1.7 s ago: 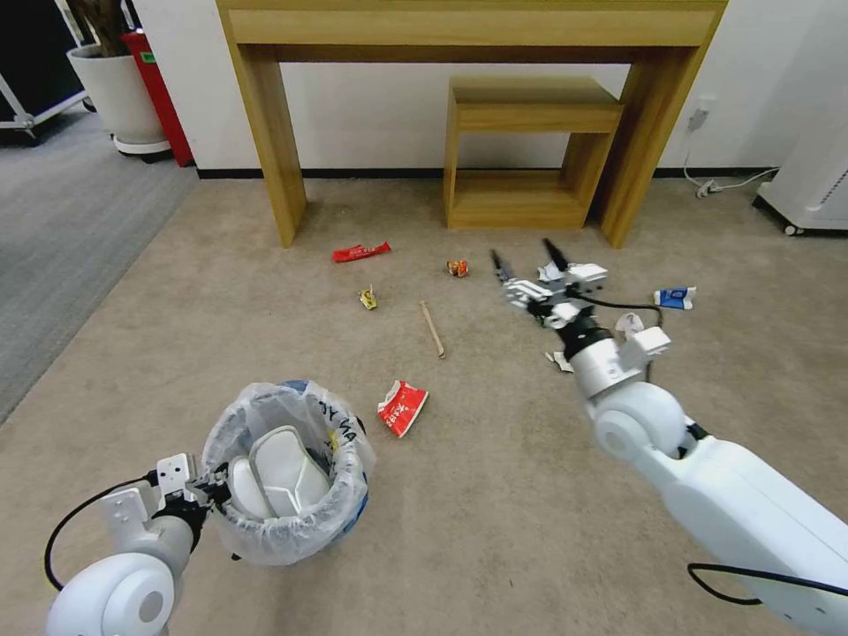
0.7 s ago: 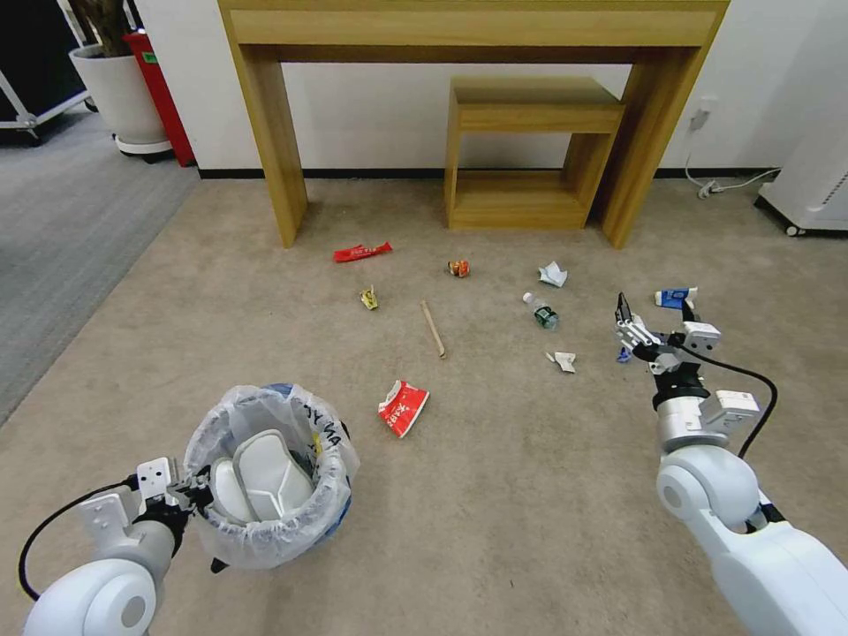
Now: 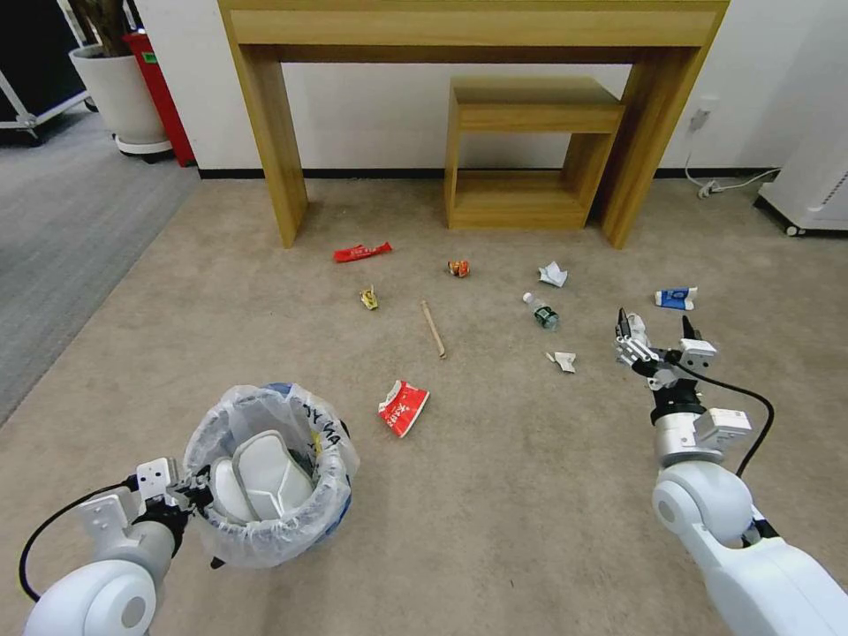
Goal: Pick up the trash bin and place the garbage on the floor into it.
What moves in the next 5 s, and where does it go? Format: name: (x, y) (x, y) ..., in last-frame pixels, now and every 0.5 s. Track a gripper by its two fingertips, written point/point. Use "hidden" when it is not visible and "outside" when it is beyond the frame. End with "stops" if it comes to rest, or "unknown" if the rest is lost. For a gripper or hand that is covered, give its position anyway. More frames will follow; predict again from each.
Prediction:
crushed red paper cup: (403, 408) (434, 407) (462, 407) (464, 407) (465, 417) (466, 431) (468, 450) (471, 478) (472, 493) stops
wooden stick: (432, 329) (458, 329) (483, 330) (484, 330) (484, 337) (486, 345) (488, 358) (491, 377) (493, 387) stops
yellow wrapper: (368, 298) (393, 298) (415, 298) (418, 298) (417, 304) (416, 312) (416, 324) (416, 339) (416, 347) stops
robot's right gripper: (688, 317)/(624, 309) (684, 322)/(622, 314) (680, 322)/(617, 315) (673, 316)/(611, 309) (677, 323)/(614, 316) (669, 325)/(607, 319) (671, 326)/(608, 321) (667, 327)/(604, 321) (641, 346)/(585, 333) (563, 443)/(515, 423) (508, 492)/(461, 480)

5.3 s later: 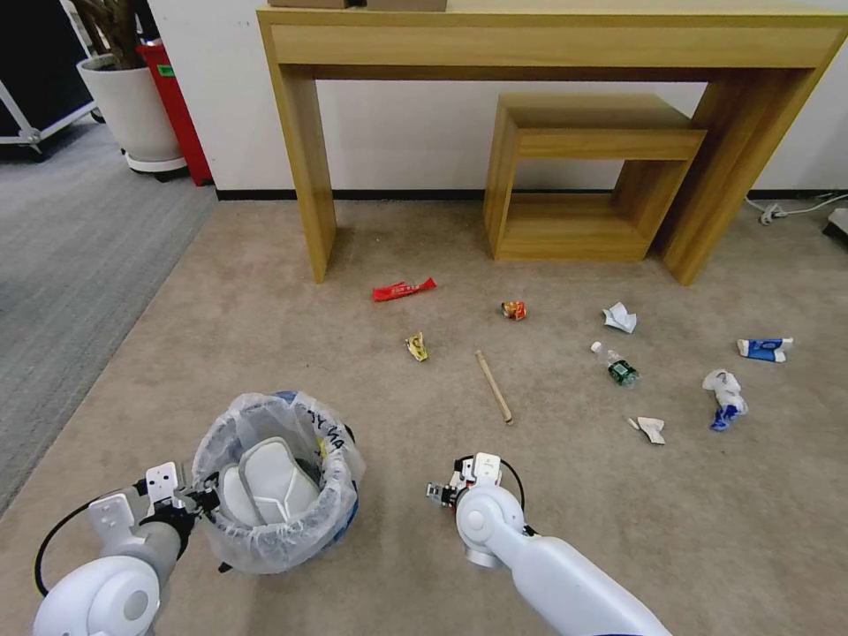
trash bin with white liner: (278, 482) (278, 485) (278, 485) (281, 481) (284, 476) (289, 473) stops
crushed red paper cup: (472, 493) (472, 493) (473, 493) (452, 434) (391, 312) (307, 362) (282, 406) (287, 421) (294, 432) (315, 457) (313, 455)
robot's left gripper: (216, 476)/(217, 476) (217, 479)/(217, 479) (217, 479)/(217, 479) (219, 476)/(220, 476) (222, 472)/(223, 471) (229, 467)/(229, 467) stops
robot's right gripper: (479, 497)/(434, 486) (480, 492)/(440, 483) (464, 487)/(448, 485) (477, 462)/(476, 461) (434, 313)/(434, 313) (314, 379)/(313, 379) (291, 415)/(291, 415) (298, 430)/(298, 430) (309, 434)/(299, 442) (322, 410)/(286, 438) (397, 300)/(350, 313)

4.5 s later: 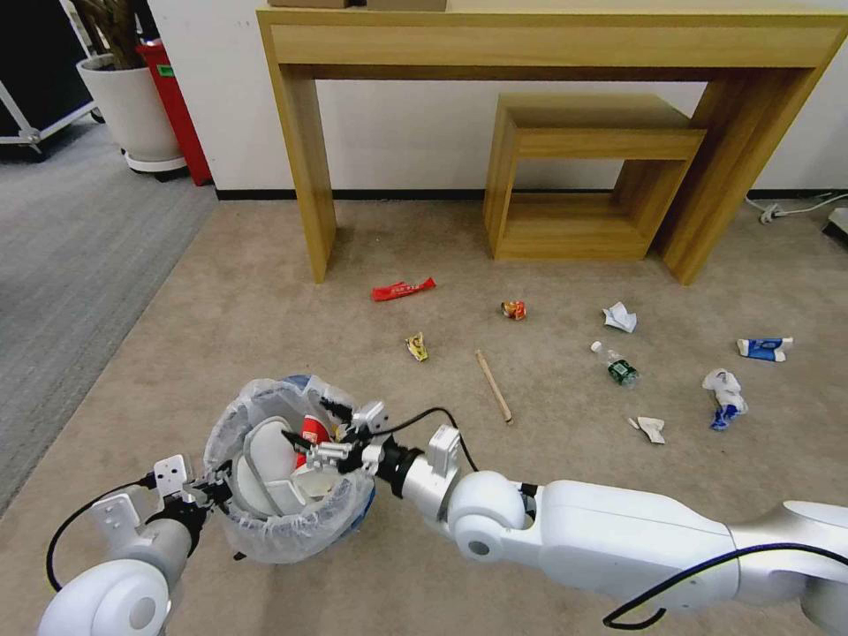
trash bin with white liner: (290, 469) (288, 467) (285, 465) (282, 460) (280, 464) (273, 468) stops
wooden stick: (493, 387) (493, 387) (493, 387) (493, 387) (493, 387) (498, 401) (504, 429) (509, 460) (511, 477) stops
yellow wrapper: (416, 347) (416, 347) (416, 347) (416, 347) (416, 347) (419, 360) (419, 383) (419, 408) (419, 423) stops
robot's left gripper: (230, 464)/(230, 464) (227, 464)/(227, 464) (222, 461)/(222, 461) (219, 457)/(219, 457) (215, 457)/(215, 456) (208, 460)/(209, 460) stops
robot's right gripper: (322, 410)/(286, 438) (397, 300)/(350, 313) (554, 218)/(508, 210) (718, 264)/(654, 254) (736, 296)/(666, 288) (718, 307)/(651, 299) (710, 308)/(644, 302) (705, 310)/(639, 303) (701, 307)/(635, 301) (699, 314)/(634, 306) (672, 318)/(613, 310)

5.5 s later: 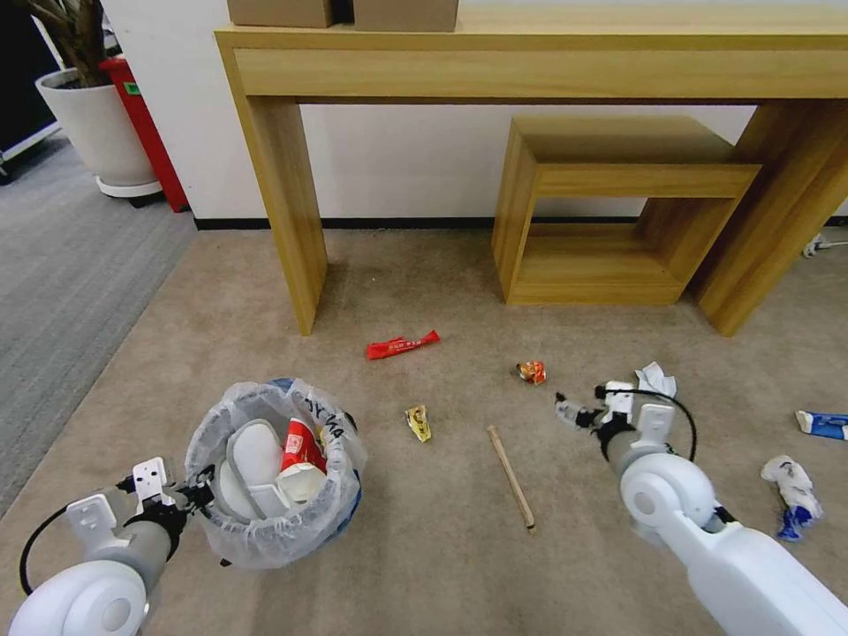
wooden stick: (511, 477) (511, 477) (511, 477) (511, 477) (511, 477) (511, 477) (512, 477) (514, 478) (523, 480) (505, 440) (425, 308)
robot's right gripper: (618, 391)/(565, 382) (584, 459)/(533, 459) (567, 470)/(520, 475) (554, 479)/(509, 485) (541, 481)/(499, 487) (534, 485)/(498, 490) (530, 489)/(504, 493) (520, 495)/(511, 496) (527, 494)/(527, 494) (518, 478)/(518, 478) (443, 337)/(443, 337)

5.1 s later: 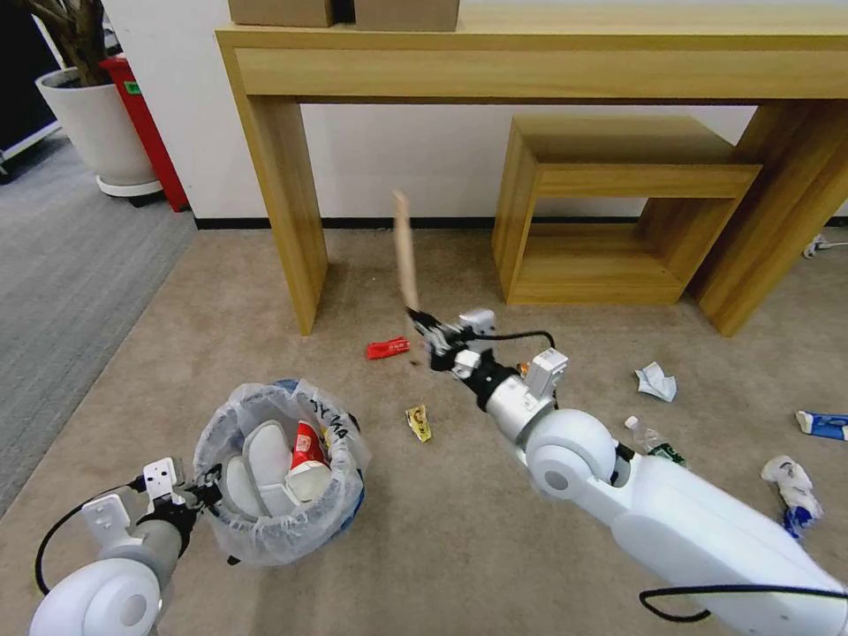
trash bin with white liner: (281, 473) (280, 468) (280, 462) (281, 462) (279, 463) (273, 464) (267, 466) (263, 466) (261, 464) stops
crushed red paper cup: (309, 461) (309, 457) (309, 453) (310, 452) (308, 453) (302, 454) (295, 456) (292, 455) stops
wooden stick: (407, 278) (329, 327) (251, 376) (237, 427) (247, 472) (243, 483) (236, 484) (232, 484) stops
robot's left gripper: (219, 468)/(219, 468) (222, 462)/(223, 462) (220, 459)/(220, 459) (219, 459)/(219, 459) (218, 460)/(219, 459) (213, 461)/(214, 461) (202, 463)/(203, 463) stops
robot's right gripper: (417, 314)/(417, 314) (308, 326)/(308, 326) (269, 386)/(268, 387) (254, 432)/(254, 433) (266, 415)/(243, 448) (378, 295)/(328, 319) (584, 242)/(528, 239) (683, 290)/(621, 280) (684, 322)/(620, 316) (698, 338)/(632, 330) (712, 346)/(642, 335)

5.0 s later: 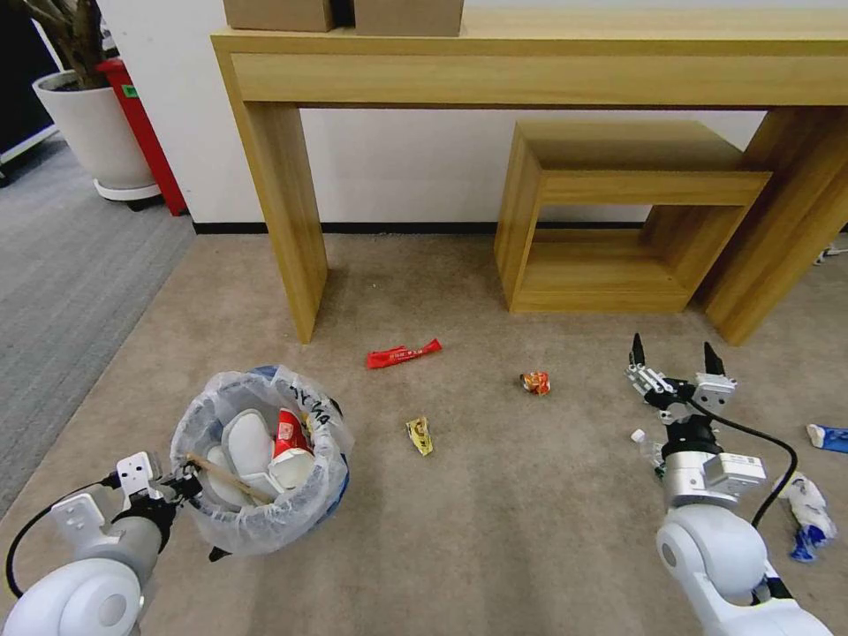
yellow wrapper: (419, 435) (419, 451) (419, 467) stops
robot's right gripper: (712, 346)/(642, 335) (683, 353)/(616, 344) (671, 353)/(604, 346) (661, 353)/(596, 346) (601, 363)/(548, 352) (516, 431)/(469, 422) (454, 471)/(409, 473) (436, 470)/(394, 478) (436, 465)/(405, 472) (429, 468)/(418, 471) (418, 453)/(418, 453)

